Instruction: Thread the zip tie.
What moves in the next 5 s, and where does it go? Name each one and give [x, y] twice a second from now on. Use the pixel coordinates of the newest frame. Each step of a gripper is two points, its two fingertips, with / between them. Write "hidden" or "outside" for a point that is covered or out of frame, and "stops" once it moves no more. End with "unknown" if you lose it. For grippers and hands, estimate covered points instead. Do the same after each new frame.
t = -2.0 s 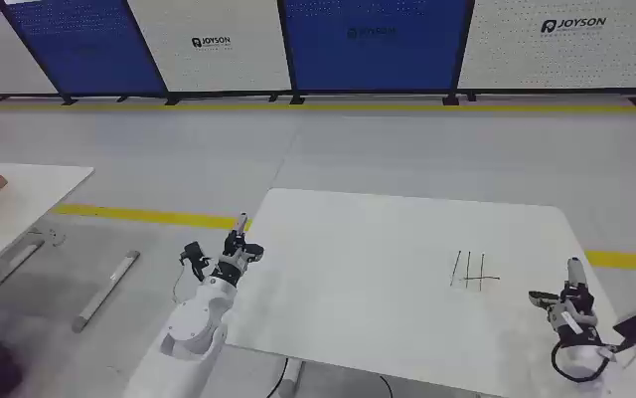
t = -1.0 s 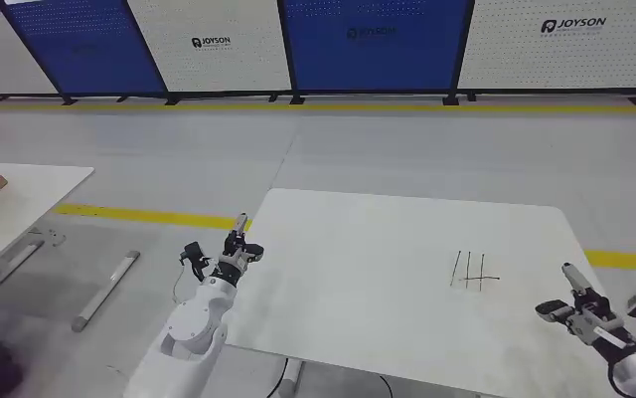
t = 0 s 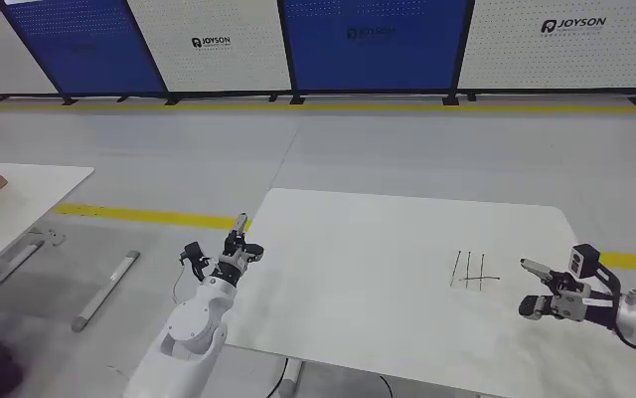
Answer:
black zip tie: [481, 278] [481, 278] [481, 278] [481, 278] [481, 278] [481, 278] [481, 278] [482, 278] [487, 271] [484, 268] [468, 266]
robot's right gripper: [523, 261]/[519, 307] [509, 251]/[520, 288] [508, 242]/[518, 281] [487, 244]/[506, 272] [485, 248]/[506, 276] [487, 259]/[506, 284] [486, 267]/[496, 280] [491, 273]/[492, 275] [496, 268]/[497, 268] [508, 270]/[508, 271] [486, 259]/[485, 259]

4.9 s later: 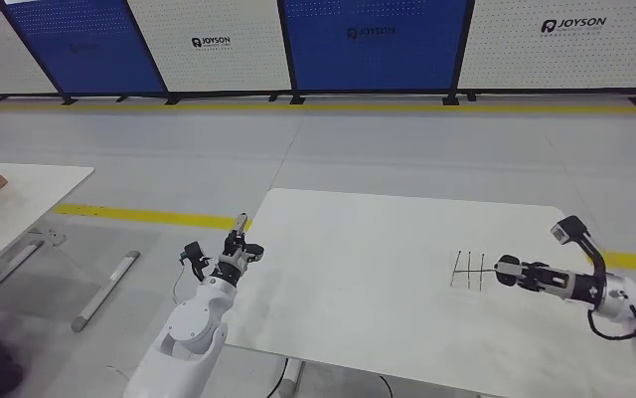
black zip tie: [477, 271] [433, 250] [439, 239] [417, 238] [402, 239] [395, 242] [388, 238] [381, 234] [374, 241] stops
robot's left gripper: [256, 245]/[243, 212] [256, 245]/[243, 212] [283, 256]/[277, 219] [305, 262]/[304, 221] [339, 278]/[340, 239] [339, 278]/[340, 239] [354, 283]/[352, 246] [365, 281]/[356, 244] [378, 264]/[367, 225] [372, 261]/[373, 230] [376, 262]/[379, 232]
robot's right gripper: [493, 267]/[493, 267] [448, 245]/[448, 245] [456, 236]/[456, 236] [443, 232]/[443, 232] [407, 239]/[407, 239] [407, 239]/[407, 239] [397, 232]/[397, 232] [391, 232]/[391, 232] [384, 238]/[384, 239] stops

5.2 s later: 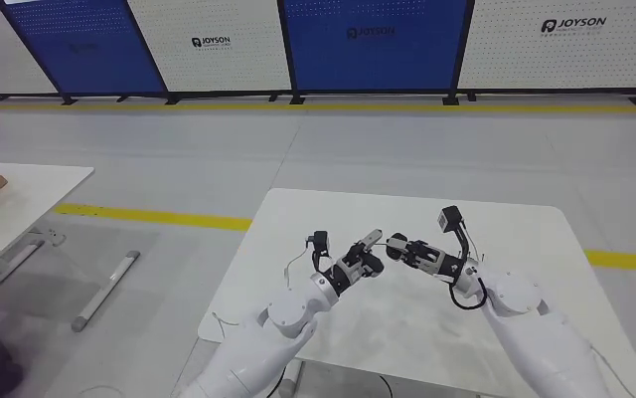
black zip tie: [374, 244] [374, 243] [373, 242] [372, 241] [371, 243] [369, 246] [368, 245] [366, 240] [362, 233] [362, 232] [364, 226]
robot's left gripper: [378, 260]/[380, 229] [382, 246]/[382, 236] [380, 240]/[380, 237] [379, 237]/[379, 237] [378, 239]/[378, 239] [376, 243]/[376, 242] [376, 243]/[376, 242] [373, 232]/[373, 231] [370, 227]/[370, 227] [370, 226]/[370, 226] [372, 220]/[371, 219]
robot's right gripper: [385, 241]/[385, 241] [385, 241]/[385, 241] [385, 241]/[385, 241] [385, 241]/[385, 241] [389, 236]/[389, 245] [416, 224]/[410, 249] stops

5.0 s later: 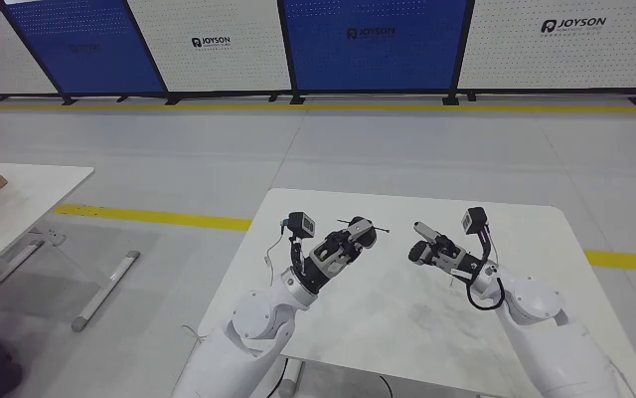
black zip tie: [364, 226] [364, 226] [368, 236] [371, 247] [374, 253] stops
robot's left gripper: [372, 220]/[371, 219] [372, 220]/[371, 219] [379, 236]/[379, 236] [375, 241]/[375, 240] [382, 249]/[382, 249] stops
robot's right gripper: [416, 224]/[410, 249] [416, 224]/[410, 249] [416, 224]/[410, 249] [416, 224]/[410, 249] [416, 224]/[410, 249] [416, 224]/[410, 249] [440, 235]/[445, 261] [441, 238]/[452, 264] [455, 243]/[491, 264] [455, 240]/[491, 261] [457, 224]/[497, 250]

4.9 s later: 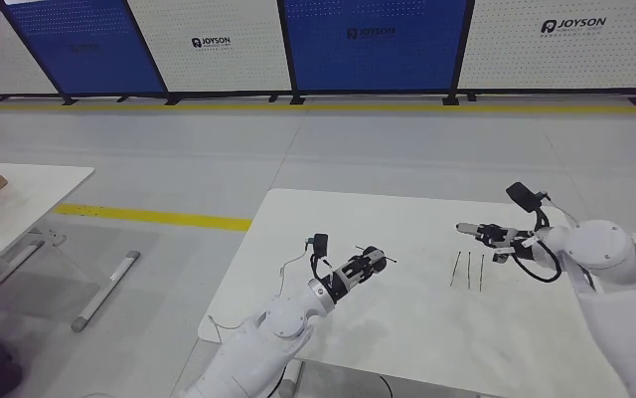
robot's right gripper: [457, 226]/[494, 251] [454, 227]/[496, 252] [448, 242]/[500, 257] [447, 248]/[499, 259] [445, 253]/[498, 261] [451, 255]/[501, 261] [458, 265]/[491, 269] [459, 266]/[484, 269] [458, 267]/[480, 271] stops

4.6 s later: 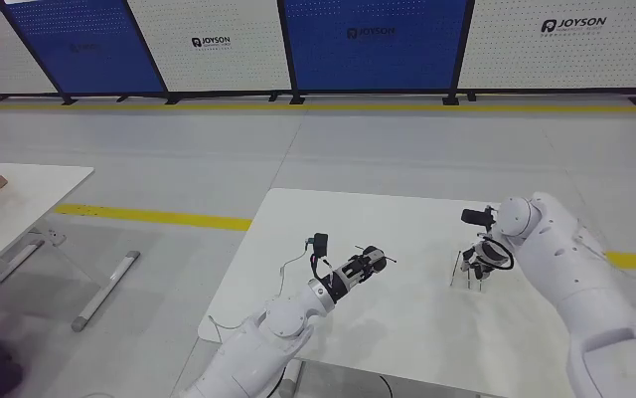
robot's right gripper: [459, 270]/[475, 273] [461, 267]/[477, 270] [460, 270]/[475, 272] [461, 263]/[475, 265] [460, 259]/[473, 260] [467, 273]/[494, 266] [467, 286]/[508, 273] [445, 274]/[478, 266] [437, 265]/[468, 257] [426, 257]/[452, 254] [433, 251]/[465, 258]

